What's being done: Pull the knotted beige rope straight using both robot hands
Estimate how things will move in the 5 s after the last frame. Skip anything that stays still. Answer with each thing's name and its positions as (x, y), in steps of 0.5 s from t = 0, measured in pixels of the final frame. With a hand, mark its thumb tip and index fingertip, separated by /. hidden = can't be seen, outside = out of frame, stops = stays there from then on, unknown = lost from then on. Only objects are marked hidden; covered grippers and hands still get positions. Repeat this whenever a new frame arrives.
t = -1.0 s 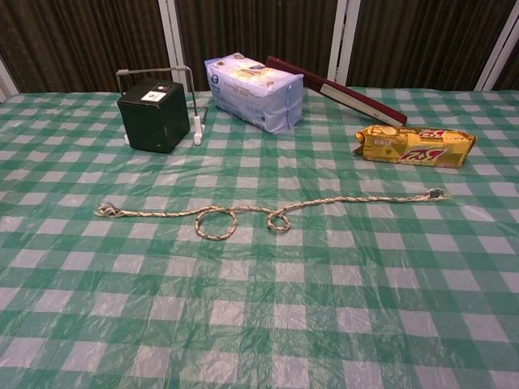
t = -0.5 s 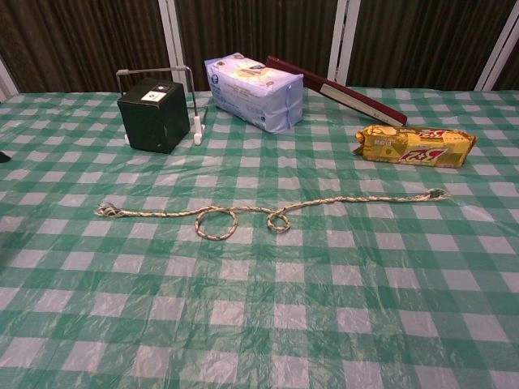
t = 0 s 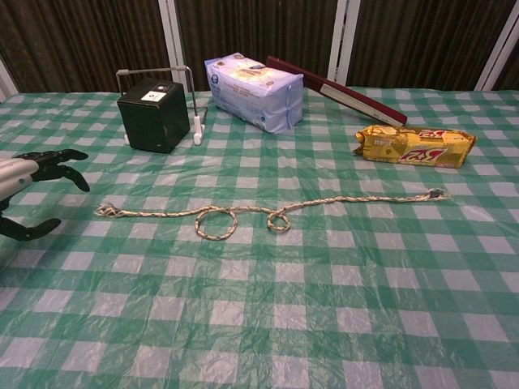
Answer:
beige braided rope: (261, 211) (261, 211) (261, 211) (261, 211) (260, 211) (256, 212) (255, 212) (255, 212) (253, 213) (267, 208) (277, 184)
left robot hand: (60, 220)/(88, 190) (91, 216)/(109, 198) (113, 216)/(122, 207) (120, 217)/(123, 211) (115, 215)/(115, 210) (105, 211)/(106, 207) (103, 214)/(104, 210) (101, 212)/(102, 208) (98, 211)/(99, 207) (69, 195)/(70, 191) (25, 191)/(26, 187)
right robot hand: outside outside outside outside (517, 161)/(495, 113) (457, 175)/(434, 148) (430, 206)/(415, 189) (414, 203)/(410, 197) (414, 202)/(414, 197) (463, 169)/(465, 165) outside

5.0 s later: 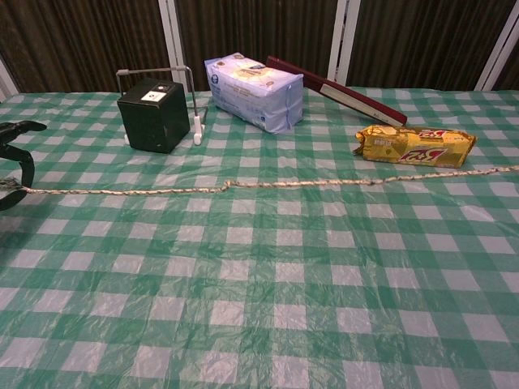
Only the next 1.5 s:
beige braided rope: (277, 184) (284, 210) (291, 221) (293, 223)
left robot hand: (25, 191)/(26, 187) (31, 201)/(32, 196) (42, 213)/(46, 208) (43, 225)/(62, 179)

